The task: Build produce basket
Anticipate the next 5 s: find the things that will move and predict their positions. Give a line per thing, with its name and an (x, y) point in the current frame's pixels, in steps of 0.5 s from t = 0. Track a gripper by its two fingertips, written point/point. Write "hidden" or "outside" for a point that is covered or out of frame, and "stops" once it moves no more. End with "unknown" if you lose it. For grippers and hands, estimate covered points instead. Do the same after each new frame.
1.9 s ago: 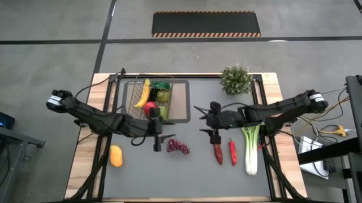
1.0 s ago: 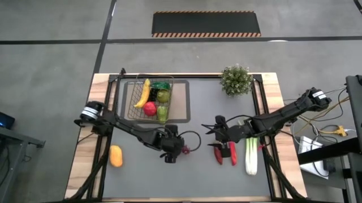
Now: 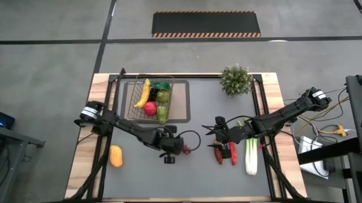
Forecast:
bunch of purple grapes: (179, 146) (172, 133) (147, 111) (144, 109) (146, 113) stops
robot's left gripper: (178, 145)/(178, 146) (174, 137)/(174, 137) (145, 105)/(145, 105) (144, 108)/(144, 108) (144, 107)/(145, 112) (147, 106)/(147, 111) (171, 108)/(171, 114) (177, 102)/(178, 108) (177, 101)/(177, 108) (177, 102)/(177, 108) (178, 114)/(178, 121)
robot's right gripper: (207, 146)/(206, 136) (207, 145)/(206, 135) (206, 145)/(205, 135) (206, 145)/(205, 135) (206, 145)/(205, 135) (206, 144)/(206, 135) (208, 150)/(211, 144) (216, 153)/(221, 147) (215, 155)/(221, 149) (215, 152)/(217, 149) (203, 156)/(203, 152)

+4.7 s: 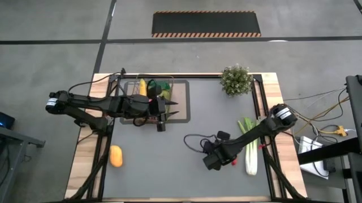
dark red pepper: hidden hidden (191, 144) (191, 143) (191, 142) (190, 141) (180, 134) (142, 103) (144, 89) (146, 89) (146, 89)
robot's left gripper: (177, 104)/(178, 110) (178, 121)/(178, 128) (179, 131)/(178, 138) (183, 129)/(183, 143) (190, 135)/(190, 148) (191, 136)/(191, 141) (189, 134)/(189, 139) (158, 94)/(161, 96) (141, 83)/(145, 83) (143, 81)/(147, 82) (141, 81)/(149, 82)
robot's right gripper: (214, 152)/(215, 148) (194, 155)/(194, 151) (189, 147)/(189, 143) (188, 144)/(188, 140) (188, 144)/(188, 140) (188, 144)/(188, 139) (188, 146)/(189, 135) (191, 129)/(197, 117) stops

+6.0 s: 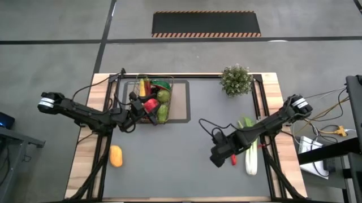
bright red chili pepper: (232, 152) (232, 152) (234, 151) hidden (195, 153) (186, 144) (186, 135) (186, 135) (186, 135) (172, 121) (148, 99)
robot's left gripper: (155, 94)/(162, 102) (155, 95)/(162, 102) (156, 96)/(162, 103) (178, 115)/(180, 124) (180, 119)/(180, 129) (175, 120)/(174, 131) (183, 127)/(182, 138) (190, 131)/(188, 141) (189, 134)/(189, 138) (182, 119)/(182, 123) (157, 81)/(160, 83)
robot's right gripper: (216, 158)/(223, 151) (232, 155)/(240, 149) (230, 155)/(236, 150) (226, 152)/(227, 150) (195, 157)/(195, 154) (184, 143)/(184, 140) (184, 137)/(184, 134) (184, 137)/(184, 134) (184, 138)/(184, 133) (187, 134)/(188, 123) (191, 130)/(194, 119)

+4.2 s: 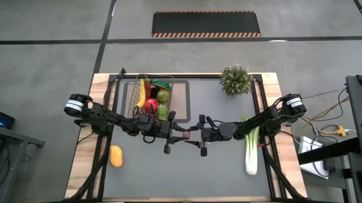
bright red chili pepper: (186, 135) (162, 113) (150, 98) (154, 93) stops
green and white celery: (251, 147) (251, 147) (251, 147) (251, 147) (251, 147) (251, 147) (251, 147) (251, 147) (249, 147) (222, 148) (204, 143)
robot's left gripper: (189, 133)/(189, 138) (167, 96)/(169, 99) (157, 79)/(160, 80) (155, 78)/(159, 79) (153, 77)/(160, 80) (158, 82)/(165, 87) (160, 88)/(166, 95) (161, 88)/(167, 96) (161, 89)/(167, 96) (167, 112)/(169, 121) (173, 128)/(174, 139)
robot's right gripper: (184, 140)/(184, 131) (191, 130)/(193, 119) (191, 132)/(193, 121) (190, 132)/(192, 122) (191, 133)/(193, 123) (207, 139)/(213, 132) (238, 148)/(248, 143) (247, 152)/(257, 148) (245, 153)/(253, 150) (228, 153)/(229, 152) (193, 145)/(193, 144)

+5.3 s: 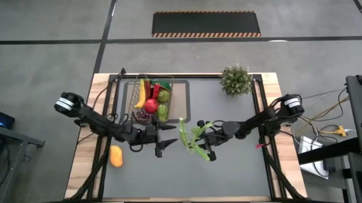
green and white celery: (195, 140) (192, 138) (189, 137) (184, 134) (182, 131) (180, 130) (166, 111) (156, 86) (155, 87) (157, 91) (156, 92)
robot's left gripper: (176, 128)/(177, 139) (178, 130)/(179, 146) (182, 131)/(183, 146) (186, 131)/(187, 147) (186, 130)/(187, 141) (186, 132)/(186, 133) (174, 112)/(175, 113) (160, 82)/(161, 83) (158, 84)/(159, 84) (161, 86)/(162, 88) (158, 84)/(162, 89)
robot's right gripper: (189, 146)/(188, 145) (185, 147)/(185, 146) (184, 145)/(184, 144) (179, 138)/(179, 136) (179, 137)/(179, 136) (180, 139)/(180, 131) (192, 123)/(194, 111) (196, 121)/(198, 111) (193, 124)/(196, 115) stops

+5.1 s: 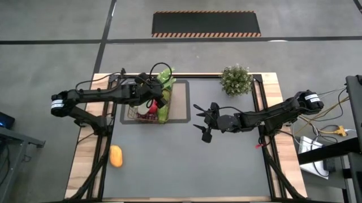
yellow-orange mango: (116, 156) (116, 156) (116, 156) (116, 156) (116, 156) (116, 156) (117, 156) (131, 147) (154, 122) (157, 102) (158, 107)
robot's left gripper: (158, 83)/(162, 89) (154, 80)/(160, 88) (165, 113)/(168, 122) (116, 150)/(124, 152) (112, 154)/(121, 157) (113, 155)/(124, 158) (111, 154)/(122, 157) (123, 153)/(130, 156) (149, 110)/(156, 116) (154, 100)/(161, 104) (152, 100)/(164, 107)

